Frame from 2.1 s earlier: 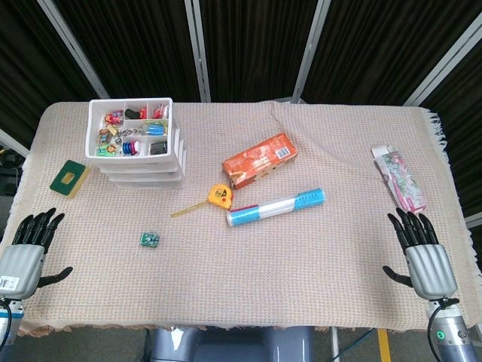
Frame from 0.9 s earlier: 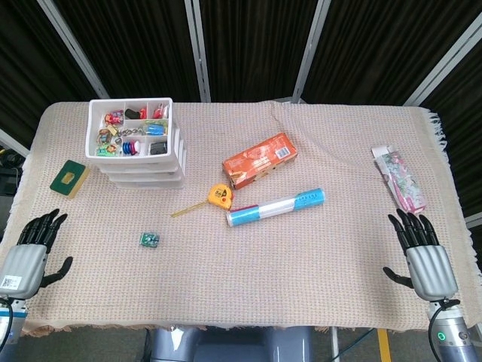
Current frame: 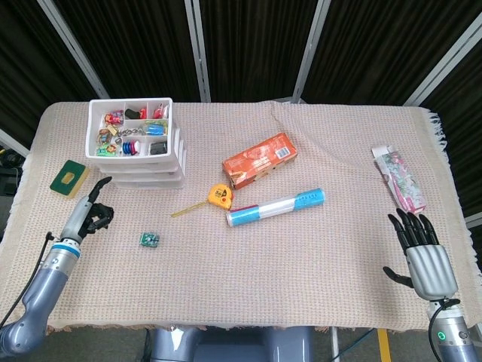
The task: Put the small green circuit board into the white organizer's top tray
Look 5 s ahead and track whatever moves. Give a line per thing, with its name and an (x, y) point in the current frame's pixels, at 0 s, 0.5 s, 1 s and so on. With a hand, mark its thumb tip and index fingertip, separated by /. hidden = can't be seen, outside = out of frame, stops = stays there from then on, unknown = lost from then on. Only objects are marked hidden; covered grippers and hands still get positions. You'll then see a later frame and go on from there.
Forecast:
clear plastic drawer: (141, 158) (141, 158) (141, 158) (141, 157) (143, 157) (141, 160) (139, 163) (139, 163) (139, 163) (139, 164) (139, 168)
left robot hand: (110, 216)/(111, 178) (127, 207)/(127, 171) (136, 203)/(137, 170) (143, 200)/(145, 168) (149, 199)/(151, 169) (145, 205)/(150, 174) (137, 213)/(144, 180) (127, 223)/(139, 187) (116, 214)/(125, 176) (107, 205)/(115, 174) (109, 208)/(118, 186)

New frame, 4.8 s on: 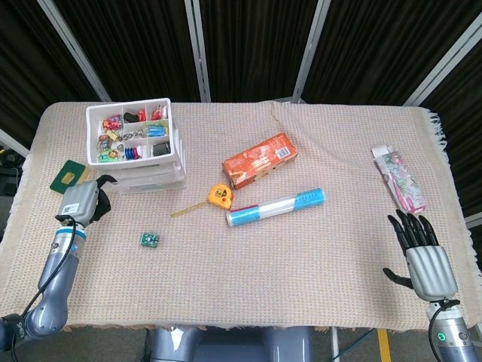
clear plastic drawer: (139, 165) (139, 171) (140, 179) (142, 186) stops
left robot hand: (108, 205)/(116, 182) (112, 213)/(122, 192) (111, 222)/(123, 201) (114, 231)/(128, 209) (114, 235)/(130, 207) (108, 237)/(126, 201) (111, 258)/(127, 218) (118, 272)/(133, 233) (129, 265)/(142, 234) (138, 254)/(150, 229) (143, 250)/(152, 229)

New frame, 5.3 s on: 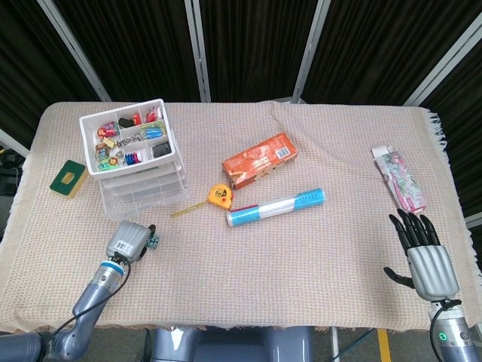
small green circuit board: (150, 241) (151, 244) (154, 248) (161, 248) (171, 236) (158, 203) (139, 189) (135, 193) (136, 196) hidden (137, 195)
left robot hand: (145, 249)/(153, 230) (147, 251)/(154, 233) (151, 253)/(158, 237) (158, 253)/(165, 237) (166, 241)/(174, 225) (153, 208)/(160, 192) (135, 195)/(142, 178) (129, 201)/(136, 180) (128, 207)/(136, 178) (138, 207)/(150, 185) (150, 224)/(157, 206)

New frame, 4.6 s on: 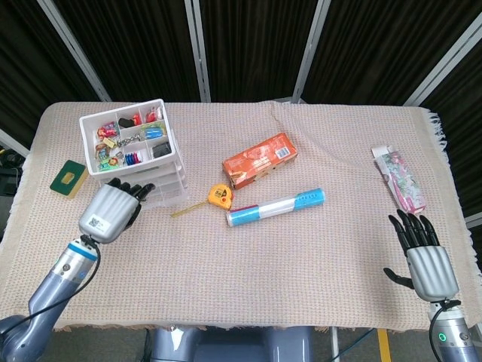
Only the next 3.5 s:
small green circuit board: hidden (137, 195) (137, 195) (137, 194) (134, 183) hidden hidden hidden
clear plastic drawer: (142, 190) (142, 190) (142, 190) (142, 189) (140, 179) (136, 167) (134, 160) (136, 163)
left robot hand: (140, 207)/(154, 187) (152, 228)/(158, 210) (156, 237)/(163, 222) (157, 235)/(164, 220) (149, 222)/(155, 206) (137, 206)/(140, 190) (129, 195)/(131, 181) (138, 202)/(139, 189)

